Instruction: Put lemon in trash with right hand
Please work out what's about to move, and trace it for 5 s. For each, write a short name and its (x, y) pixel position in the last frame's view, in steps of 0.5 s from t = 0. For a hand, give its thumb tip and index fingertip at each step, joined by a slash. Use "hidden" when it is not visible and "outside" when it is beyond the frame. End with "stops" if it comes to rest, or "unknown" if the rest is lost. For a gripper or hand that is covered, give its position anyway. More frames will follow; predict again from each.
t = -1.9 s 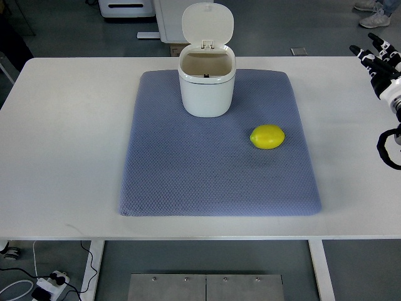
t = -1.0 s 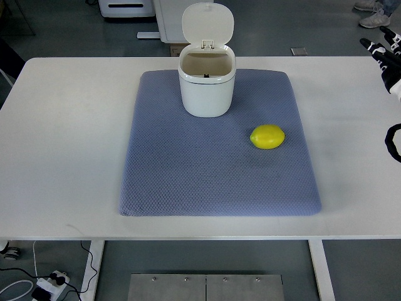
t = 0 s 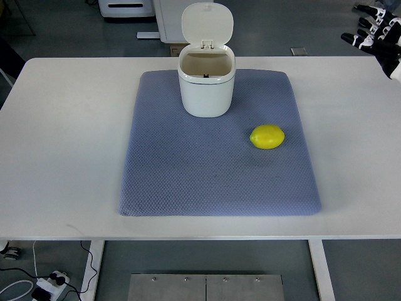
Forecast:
yellow lemon: (268, 137) (268, 137) (268, 137) (268, 137) (268, 137) (268, 137) (268, 137) (268, 137) (266, 133) (265, 128) (265, 121)
black and white robot hand: (342, 36)/(357, 7) (332, 78)/(340, 42) (316, 123)/(316, 86) (293, 134)/(291, 98) (269, 145)/(265, 110) (259, 151)/(254, 117) (259, 154)/(253, 120) (260, 154)/(254, 122) (264, 146)/(259, 120) (262, 141)/(258, 116) (262, 133)/(259, 107)

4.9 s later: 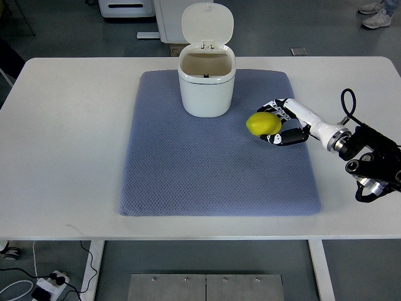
yellow lemon: (264, 125) (270, 100) (277, 75) (283, 50) (247, 46) (211, 43) (206, 43) (202, 44) hidden hidden hidden
black and white robot hand: (261, 137)/(258, 112) (266, 112)/(264, 86) (272, 88)/(270, 61) (278, 63)/(277, 35) (243, 60)/(242, 32) (207, 56)/(206, 28) (201, 56)/(201, 29) (197, 56)/(197, 29) (201, 63)/(200, 29) (207, 61)/(207, 25) (237, 75)/(235, 37)

